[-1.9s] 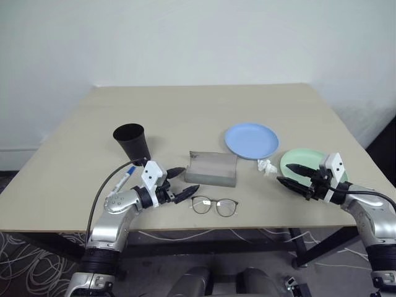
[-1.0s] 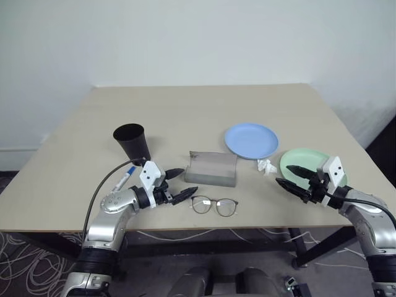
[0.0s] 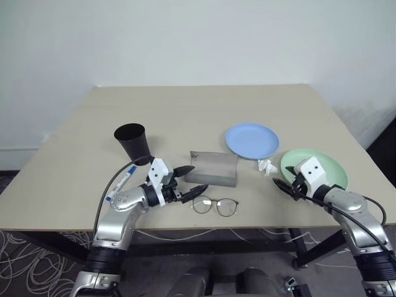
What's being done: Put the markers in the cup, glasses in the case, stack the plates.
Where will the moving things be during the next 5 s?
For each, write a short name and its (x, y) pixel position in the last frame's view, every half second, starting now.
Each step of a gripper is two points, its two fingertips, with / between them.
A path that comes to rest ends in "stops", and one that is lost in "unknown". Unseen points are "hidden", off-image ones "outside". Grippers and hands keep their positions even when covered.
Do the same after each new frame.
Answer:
green plate: (314, 170) (314, 170) (314, 170) (307, 162) (282, 146) (257, 130) (253, 140) stops
crumpled white tissue: (267, 166) (267, 166) (267, 166) (267, 166) (267, 166) (267, 166) (267, 166) (264, 166) (263, 166) (263, 165) (255, 158)
left gripper: (195, 167)/(209, 184) (202, 170)/(215, 188) (208, 172)/(221, 192) (210, 172)/(223, 192) (207, 169)/(221, 188) (203, 165)/(218, 183) (204, 164)/(218, 182) stops
right gripper: (285, 167)/(272, 178) (287, 171)/(277, 181) (288, 176)/(281, 183) (281, 171)/(276, 176) (263, 156)/(258, 161) (244, 142)/(241, 146) (250, 141)/(245, 152) (262, 148)/(253, 165) (266, 155)/(258, 166) (270, 162)/(263, 168) (266, 152)/(259, 159)

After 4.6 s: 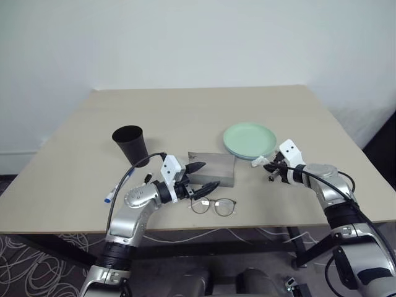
crumpled white tissue: (261, 163) (254, 156) (246, 150) stops
dark-framed glasses: (214, 205) (214, 205) (214, 205) (214, 205) (214, 205) (214, 205) (214, 205) (214, 204) (214, 204) (214, 205) (216, 191)
left gripper: (206, 163)/(220, 182) (206, 163)/(220, 181) (205, 163)/(220, 181) (203, 164)/(215, 183) (206, 169)/(209, 193) (214, 180)/(211, 203) (217, 186)/(213, 204) (220, 192)/(215, 205) (218, 199)/(216, 203) (217, 197)/(215, 201) (218, 183)/(217, 186)
right gripper: (267, 163)/(263, 166) (266, 150)/(258, 157) (264, 137)/(253, 148) (263, 139)/(253, 154) (257, 168)/(250, 183) (256, 170)/(248, 184) (256, 168)/(247, 183) (256, 167)/(247, 181) (256, 165)/(246, 179) (257, 163)/(247, 176) (260, 161)/(250, 175)

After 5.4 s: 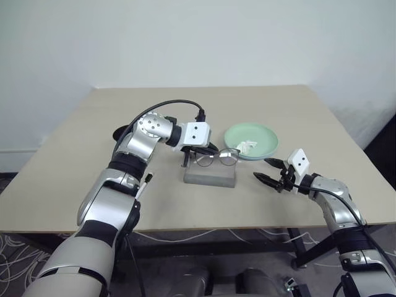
dark-framed glasses: (217, 157) (213, 164) (214, 165) (212, 171) (212, 173) (212, 173) hidden hidden hidden hidden hidden
left gripper: (219, 150)/(217, 154) (213, 158)/(212, 161) (215, 160)/(214, 163) (213, 166)/(212, 170) (218, 156)/(217, 165) (216, 138)/(215, 145) (211, 146)/(211, 151) (207, 161)/(206, 165) (197, 152)/(198, 155) (172, 160)/(181, 164) (161, 166)/(171, 171)

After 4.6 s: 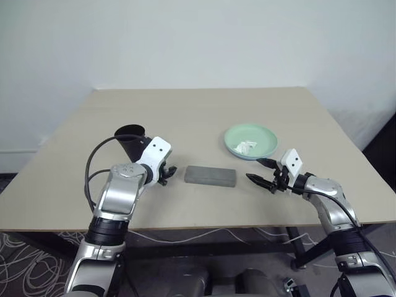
black-capped marker: hidden hidden hidden (143, 187) (148, 177) (145, 109) (134, 114) hidden (136, 148) (136, 148) (139, 148)
left gripper: (166, 162)/(177, 168) (160, 167)/(170, 172) (155, 172)/(163, 177) (153, 176)/(158, 178) (158, 166)/(163, 169) (150, 90)/(155, 92) (135, 97)/(140, 98) (126, 94)/(150, 103) (143, 112)/(161, 125) (130, 155)/(148, 165) (126, 173)/(134, 177)

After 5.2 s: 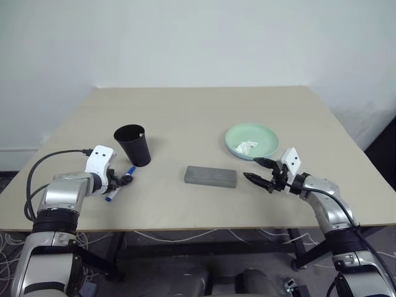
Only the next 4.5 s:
blue-capped marker: (121, 184) (121, 184) (121, 184) (145, 157) (163, 127) hidden hidden hidden hidden (129, 147)
left gripper: (127, 176)/(133, 178) (128, 175)/(133, 178) (129, 175)/(132, 178) (152, 147)/(157, 149) (162, 114)/(171, 117) (144, 107)/(162, 112) (126, 100)/(153, 107) (122, 101)/(150, 110) (137, 123)/(161, 135) (149, 153)/(172, 165)
right gripper: (253, 159)/(243, 173) (253, 157)/(243, 171) (253, 155)/(243, 169) (252, 152)/(243, 167) (251, 150)/(241, 165) (248, 148)/(239, 164) (245, 146)/(236, 163) (245, 147)/(236, 164) (259, 153)/(250, 168) (283, 161)/(271, 173)

